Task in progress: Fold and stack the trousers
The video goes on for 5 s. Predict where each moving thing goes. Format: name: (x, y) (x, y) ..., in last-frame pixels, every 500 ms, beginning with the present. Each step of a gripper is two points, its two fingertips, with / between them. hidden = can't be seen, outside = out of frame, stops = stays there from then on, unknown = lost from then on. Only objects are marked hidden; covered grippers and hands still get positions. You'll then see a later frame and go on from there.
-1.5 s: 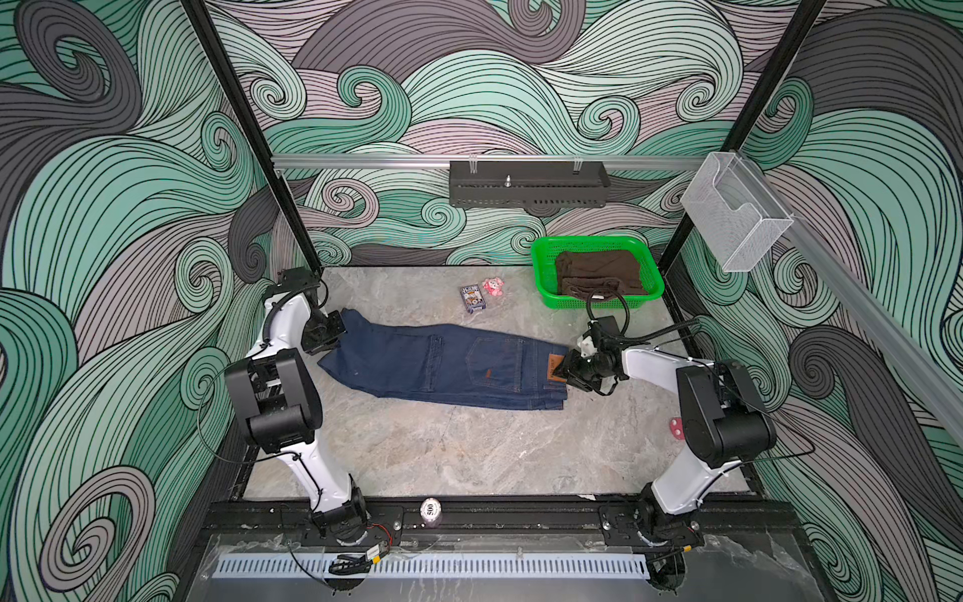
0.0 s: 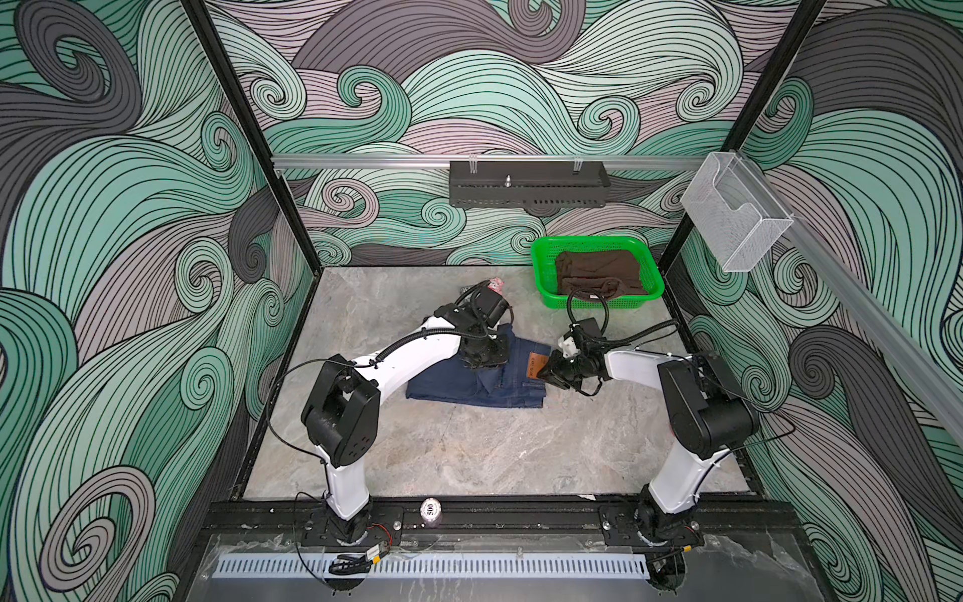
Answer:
robot's left gripper: (503, 365)/(503, 365) (518, 365)/(519, 365) (528, 371)/(529, 371) (533, 368)/(534, 368) (531, 368)/(549, 366) (478, 328)/(499, 323) (458, 350)/(477, 343) (446, 367)/(465, 359) (441, 383)/(460, 374) (429, 385)/(448, 375) (440, 366)/(457, 356)
robot's right gripper: (537, 376)/(543, 379) (537, 375)/(542, 379) (536, 376)/(541, 379) (536, 376)/(541, 379) (539, 375)/(548, 381) (539, 346)/(551, 350) (522, 343)/(527, 346) (540, 353)/(546, 357) (526, 387)/(531, 389) (539, 395)/(547, 399) (538, 360)/(552, 363)

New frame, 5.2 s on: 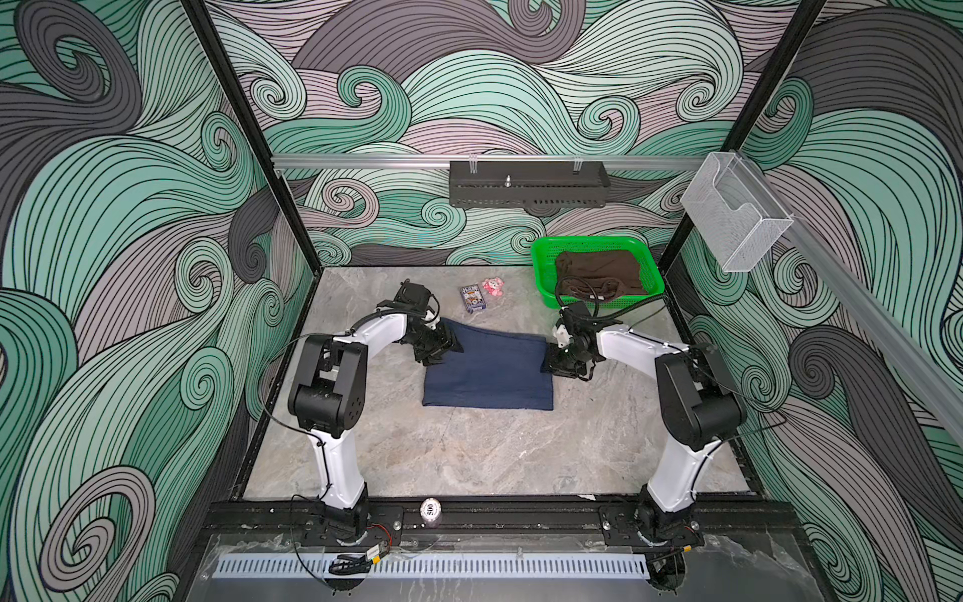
dark blue jeans: (487, 367) (459, 367) (451, 369) (448, 372) (451, 366) (409, 349) (391, 319) (379, 301) (378, 299) stops
robot's left gripper: (446, 361)/(463, 350) (420, 365)/(438, 353) (391, 331)/(420, 319) (416, 371)/(454, 368) (426, 379)/(460, 378) (380, 369)/(413, 363) (365, 339)/(396, 333) (354, 313)/(385, 310) (346, 297)/(380, 290) (350, 341)/(380, 327) (343, 337)/(372, 323)
robot's right gripper: (541, 370)/(553, 373) (519, 376)/(527, 377) (515, 340)/(530, 337) (541, 364)/(558, 353) (545, 374)/(561, 362) (545, 369)/(562, 358) (541, 366)/(558, 355) (532, 362)/(547, 353) (529, 362)/(544, 352) stops

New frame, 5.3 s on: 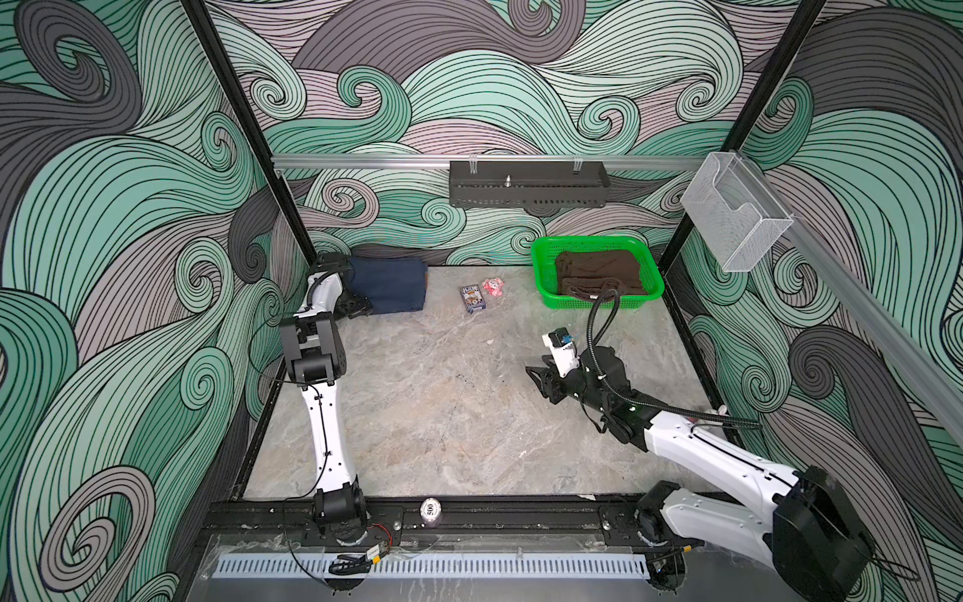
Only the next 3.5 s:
robot's left gripper: (338, 326)/(367, 314) (316, 300)/(351, 283) (311, 359)/(344, 337) (310, 367)/(340, 343) (323, 375)/(355, 357) (332, 360)/(364, 348) (345, 353)/(380, 347) (346, 353)/(381, 347)
robot's right gripper: (526, 369)/(541, 359) (543, 351)/(562, 342) (604, 340)/(637, 342) (621, 347)/(656, 353) (607, 350)/(645, 355) (602, 342)/(639, 345) stops

